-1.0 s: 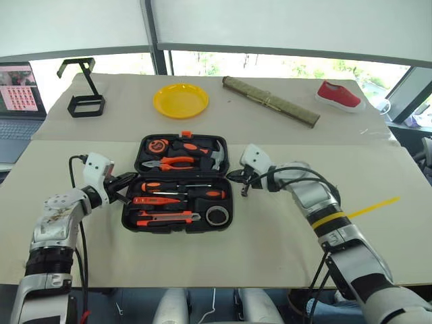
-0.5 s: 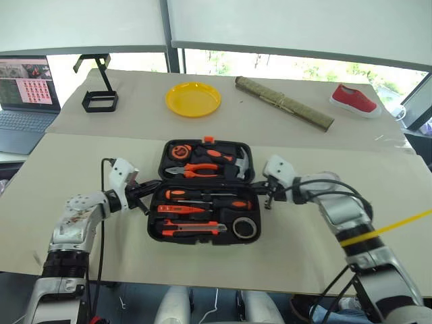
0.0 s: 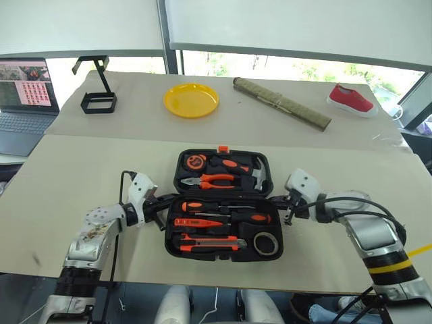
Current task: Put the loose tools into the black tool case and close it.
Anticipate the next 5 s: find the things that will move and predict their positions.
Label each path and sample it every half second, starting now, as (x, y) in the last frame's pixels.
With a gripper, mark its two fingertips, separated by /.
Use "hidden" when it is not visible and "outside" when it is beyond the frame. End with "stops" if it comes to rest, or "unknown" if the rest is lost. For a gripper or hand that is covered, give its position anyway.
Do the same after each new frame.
black tool case: (224, 205) (220, 205) (219, 205) (219, 205) (219, 197) (220, 204) (221, 227) (218, 227) (210, 218) (203, 203) (203, 203)
left gripper: (179, 195)/(178, 198) (149, 189)/(162, 196) (172, 182)/(175, 186) (176, 179)/(175, 182) (171, 175)/(171, 178) (161, 182)/(162, 188) (150, 195)/(155, 209) (150, 189)/(157, 205) (157, 197)/(158, 203) (159, 198)/(159, 202) (187, 192)/(188, 194)
right gripper: (267, 198)/(267, 201) (278, 181)/(267, 189) (262, 180)/(259, 185) (259, 180)/(259, 183) (259, 173)/(259, 176) (273, 186)/(271, 192) (289, 212)/(283, 226) (283, 226)/(279, 241) (247, 237)/(247, 241) (240, 211)/(240, 212) (246, 230)/(246, 232)

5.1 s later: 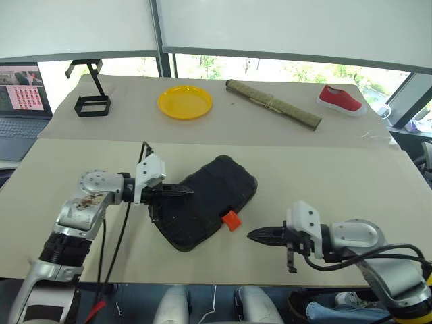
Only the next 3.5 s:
black tool case: (203, 203) (202, 203) (201, 203) (200, 202) (197, 201) (194, 200) (191, 199) (190, 200)
left gripper: (193, 190)/(194, 192) (194, 188)/(194, 190) (194, 187)/(194, 189) (194, 186)/(194, 188) (194, 186)/(194, 188) (193, 187)/(193, 188) (191, 187)/(191, 188) (157, 187)/(166, 199)
right gripper: (247, 234)/(247, 236) (237, 229)/(237, 231) (232, 226)/(232, 228) (227, 222)/(227, 224) (223, 220)/(223, 222) (219, 218)/(219, 220) (216, 217)/(216, 219) (241, 208)/(237, 222)

